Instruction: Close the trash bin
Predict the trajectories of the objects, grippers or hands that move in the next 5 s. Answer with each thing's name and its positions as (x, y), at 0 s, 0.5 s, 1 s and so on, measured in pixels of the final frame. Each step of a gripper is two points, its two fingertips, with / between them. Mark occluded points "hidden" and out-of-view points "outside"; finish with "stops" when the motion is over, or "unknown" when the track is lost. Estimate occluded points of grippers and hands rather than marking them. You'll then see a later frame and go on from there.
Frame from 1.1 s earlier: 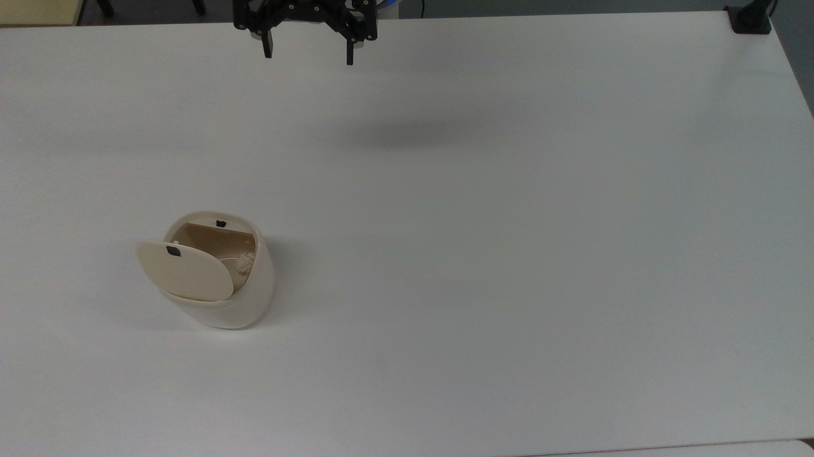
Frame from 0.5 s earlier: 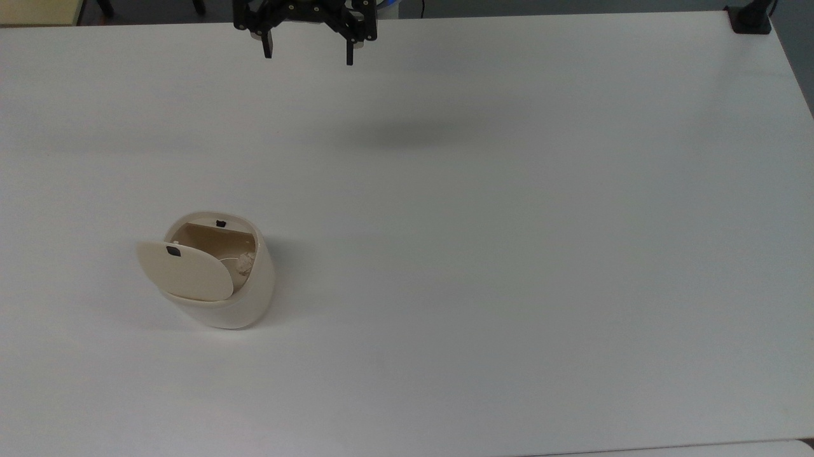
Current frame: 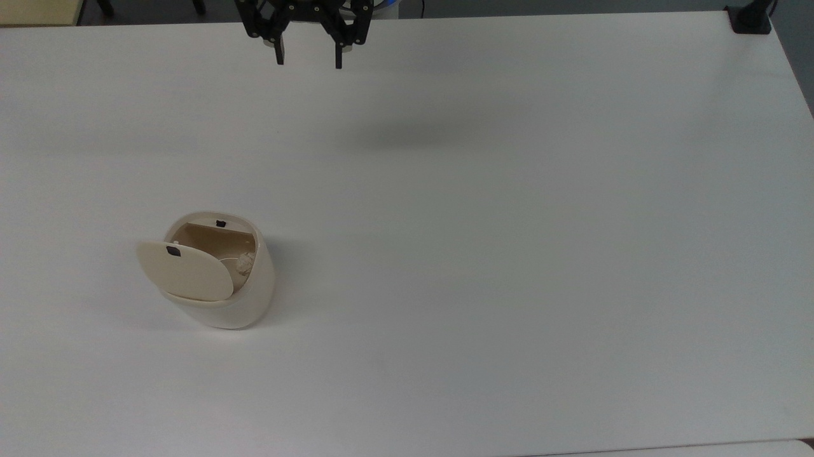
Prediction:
cream trash bin lid: (186, 272) (186, 272) (186, 272) (186, 272) (186, 272) (186, 272) (187, 270) (192, 263) (203, 257) stops
gripper: (284, 59)/(338, 63) (311, 64)/(311, 64) (297, 77)/(298, 77) (233, 149)/(234, 149) (153, 219)/(154, 219) (129, 256)/(130, 256) (144, 257)/(145, 257) (167, 249)/(168, 249) (194, 232)/(194, 232) (214, 234)/(215, 234) (215, 235)/(216, 235)

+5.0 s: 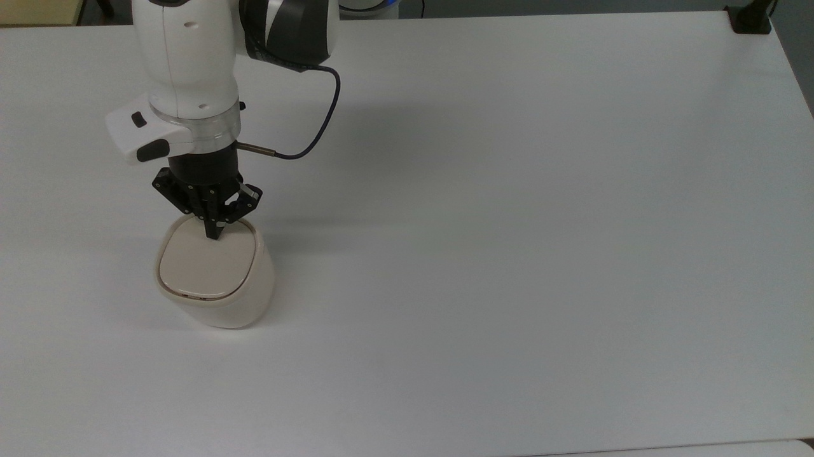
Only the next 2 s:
gripper: (215, 235)/(216, 235) (231, 227)/(231, 227) (304, 147)/(305, 147) (320, 75)/(330, 75) (287, 65)/(356, 68)

